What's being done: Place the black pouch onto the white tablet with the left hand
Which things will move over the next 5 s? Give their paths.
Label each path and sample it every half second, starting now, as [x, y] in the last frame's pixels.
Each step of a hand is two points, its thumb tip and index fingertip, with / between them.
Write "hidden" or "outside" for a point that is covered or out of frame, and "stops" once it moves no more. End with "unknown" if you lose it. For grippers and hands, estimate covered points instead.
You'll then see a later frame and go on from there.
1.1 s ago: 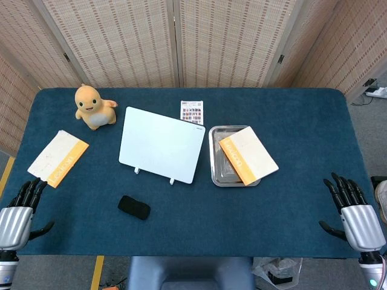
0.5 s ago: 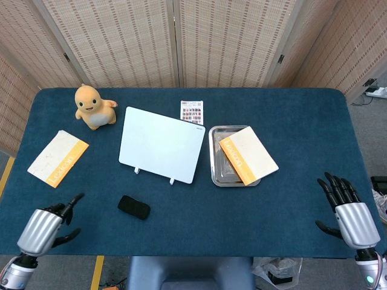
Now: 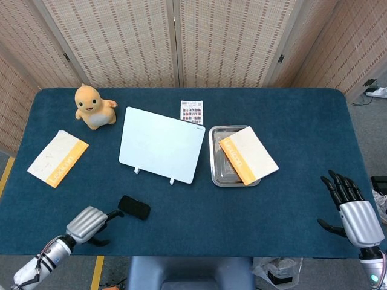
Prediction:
black pouch: [134, 207] [134, 207] [134, 207] [134, 207] [133, 205] [131, 191] [141, 170] [157, 162] [159, 156] stops
left robot hand: [109, 242]/[123, 215] [127, 224]/[140, 200] [132, 220]/[144, 198] [130, 218]/[142, 198] [129, 215]/[138, 197] [128, 200]/[135, 182] [139, 179]/[142, 162] [155, 172]/[159, 155] [159, 165]/[163, 148] [159, 164]/[167, 145] [151, 174]/[160, 149]
right robot hand: [317, 219]/[321, 177] [317, 220]/[320, 178] [314, 222]/[316, 179] [316, 221]/[318, 178] [316, 221]/[318, 178] [317, 221]/[319, 178] [323, 219]/[329, 176] [331, 216]/[342, 172] stops

